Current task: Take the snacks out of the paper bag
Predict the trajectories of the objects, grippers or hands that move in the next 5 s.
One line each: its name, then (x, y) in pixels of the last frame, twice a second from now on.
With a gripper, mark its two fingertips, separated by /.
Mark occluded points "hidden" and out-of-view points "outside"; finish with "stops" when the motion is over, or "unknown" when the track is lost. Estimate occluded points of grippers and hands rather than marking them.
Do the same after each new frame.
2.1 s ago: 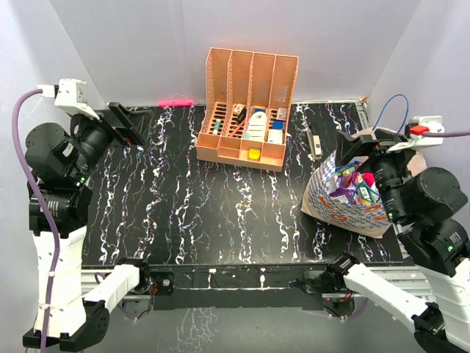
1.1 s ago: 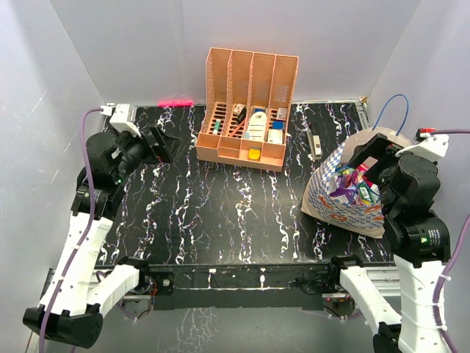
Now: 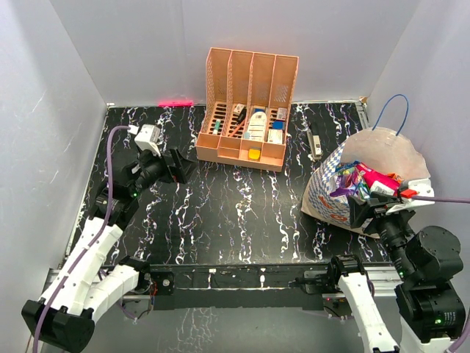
blue checkered paper bag: (363, 184) (363, 184) (363, 184) (363, 184) (363, 184) (362, 184) (357, 187) (342, 195) (324, 203) (304, 208) (284, 213)
green snack packet: (365, 193) (365, 193) (365, 193) (365, 193) (365, 193) hidden hidden hidden (308, 199) (291, 202) (276, 205)
purple snack packet: (344, 191) (344, 191) (344, 191) (344, 191) (344, 191) (343, 190) (334, 183) (324, 184) (311, 187) (292, 189) (275, 190)
robot's left gripper: (175, 159)/(198, 163) (174, 154)/(196, 157) (178, 155)/(198, 156) (180, 158)/(200, 157) (184, 158)/(203, 156) (184, 159)/(202, 158) (183, 160)/(201, 159) (179, 166)/(197, 162) (171, 174)/(191, 168) (155, 180)/(177, 172) (139, 191)/(160, 180)
robot's right gripper: (350, 193)/(371, 191) (346, 204)/(373, 192) (353, 206)/(358, 201) (331, 189)/(334, 187) (360, 192)/(396, 176) (368, 191)/(379, 185) (326, 190)/(328, 188) (285, 171)/(286, 170) (248, 177)/(249, 175) (185, 176)/(186, 175) (154, 173)/(166, 162)

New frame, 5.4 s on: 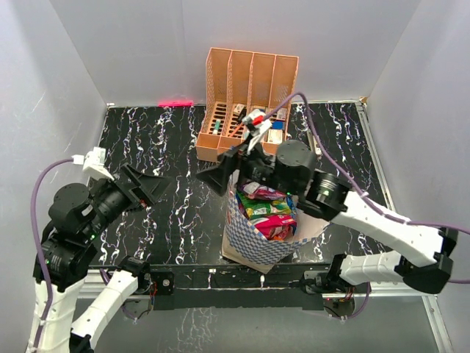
blue checkered paper bag: (269, 217) (265, 212) (263, 208) (263, 208) (264, 208) (255, 204) (223, 191) (213, 188) (213, 190) (198, 195) (203, 200)
green snack packet: (264, 207) (262, 206) (260, 205) (259, 205) (260, 205) (253, 202) (218, 189) (208, 186) (204, 187) (203, 195) (196, 185)
purple snack packet: (262, 191) (259, 190) (256, 190) (256, 189) (258, 188) (254, 186) (218, 174) (208, 170) (207, 170) hidden (210, 180)
robot's left gripper: (154, 184)/(173, 178) (181, 173)/(197, 168) (193, 165)/(204, 164) (214, 157)/(218, 154) (222, 146)/(222, 146) (203, 136)/(205, 136) (168, 124)/(170, 124) (187, 132)/(189, 132) (182, 121)/(183, 121) (182, 118)/(183, 119) (193, 144)/(194, 145)
robot's right gripper: (196, 174)/(217, 157) (199, 184)/(221, 171) (222, 179)/(247, 170) (263, 169)/(286, 157) (268, 168)/(293, 158) (270, 169)/(296, 160) (257, 173)/(284, 163) (235, 189)/(258, 179) (209, 201)/(221, 194) (162, 200)/(173, 193) (198, 218)/(214, 205)

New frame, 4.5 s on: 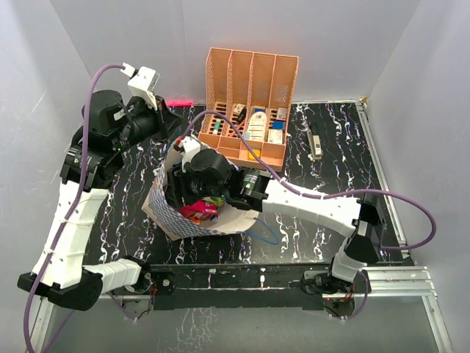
blue checkered paper bag: (198, 195) (203, 200) (200, 194) (200, 193) (202, 196) (196, 200) (190, 203) (192, 209) stops
green snack packet: (203, 196) (195, 185) (192, 182) (190, 182) (192, 184) (185, 185) (181, 188) (183, 193) (182, 192) (183, 191) (185, 189)
purple snack packet: hidden (210, 180) (209, 179) (208, 179) hidden hidden hidden (200, 190) hidden hidden (203, 192)
robot's left gripper: (183, 119)/(184, 119) (193, 145)/(193, 145) (194, 147)/(195, 147) (204, 154)/(205, 154) (194, 156)/(195, 156) (178, 129)/(179, 130) (202, 155)/(203, 155) (202, 164)/(202, 164) (202, 158)/(203, 158) (197, 156)/(198, 156) (196, 156)/(196, 157)
robot's right gripper: (162, 200)/(173, 193) (199, 217)/(216, 204) (221, 206)/(240, 183) (212, 208)/(225, 188) (207, 200)/(221, 182) (178, 205)/(194, 188) (181, 210)/(198, 194) (189, 205)/(202, 194) (175, 205)/(188, 197) (174, 205)/(197, 194) (184, 200)/(192, 196)

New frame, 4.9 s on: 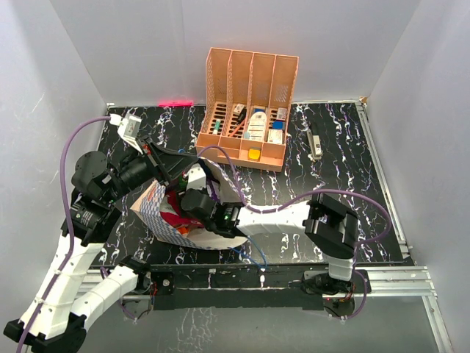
green snack packet: (184, 189) (193, 190) (202, 190) (225, 186) (284, 173) (328, 165) (308, 178) stops
purple snack packet: (204, 191) (201, 193) (198, 194) (196, 193) (199, 194) (201, 194) (202, 197) (203, 199) (203, 199) (201, 200) (199, 201)
robot's left gripper: (196, 157)/(197, 157) (195, 157)/(195, 157) (189, 157)/(190, 158) (181, 158)/(182, 159) (180, 159)/(181, 160) (184, 157)/(185, 157) (197, 163)/(198, 163) (202, 176)/(202, 177) (201, 175)/(202, 176) (201, 171)/(202, 172) (203, 170)/(203, 171)
robot's right gripper: (180, 200)/(192, 195) (184, 198)/(187, 197) (191, 201)/(193, 199) (228, 188)/(230, 186) (298, 171)/(301, 171) (320, 168)/(323, 168) (290, 173)/(306, 172) (268, 168)/(289, 160) (212, 230)/(222, 209) (194, 218)/(214, 204) (194, 209)/(215, 202)

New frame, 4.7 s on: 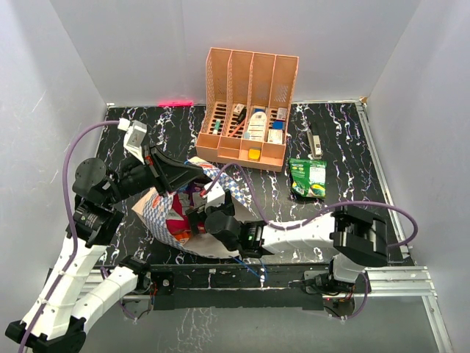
purple snack packet: (201, 201) (198, 202) (196, 202) (210, 192) (252, 163) (312, 142) (318, 160) (312, 171) stops
robot's left gripper: (203, 170)/(203, 171) (203, 171)/(203, 172) (202, 170)/(202, 171) (192, 165)/(193, 166) (186, 164)/(187, 165) (185, 165)/(186, 166) (184, 166)/(185, 167) (182, 166)/(183, 167) (184, 165)/(185, 166) (185, 166)/(186, 166) (186, 169)/(187, 170)
robot's right gripper: (190, 213)/(215, 201) (200, 206)/(209, 203) (193, 209)/(199, 206) (208, 210)/(212, 205) (260, 171)/(266, 169) (305, 152)/(311, 151) (309, 163)/(314, 162) (301, 172)/(311, 170) (289, 167)/(314, 165) (307, 168)/(316, 169) (301, 173)/(319, 177)

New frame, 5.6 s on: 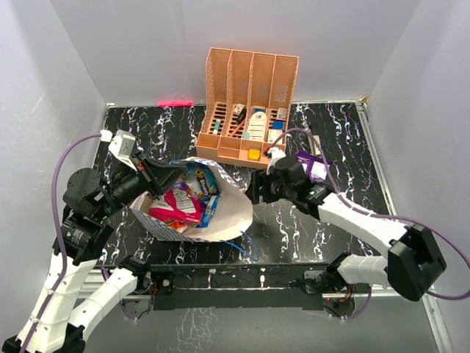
blue checkered paper bag: (193, 203) (180, 211) (165, 212) (161, 211) (162, 213) (163, 213) (163, 213) (173, 211) (176, 204) stops
robot's left gripper: (186, 167)/(187, 167) (185, 164)/(185, 165) (188, 169)/(189, 170) (184, 181)/(185, 182) (188, 179)/(189, 180) (188, 180)/(188, 181) (187, 179)/(188, 179) (195, 169)/(196, 169) (186, 178)/(186, 178) (187, 174)/(188, 174) (189, 170)/(190, 170)
robot's right gripper: (245, 194)/(260, 191) (225, 214)/(236, 215) (176, 206)/(184, 209) (217, 193)/(228, 194) (212, 196)/(227, 185) (196, 187)/(202, 164) (185, 162)/(186, 159) (208, 150)/(209, 149) (220, 172)/(232, 152) (204, 216)/(205, 191) (185, 243)/(183, 222)

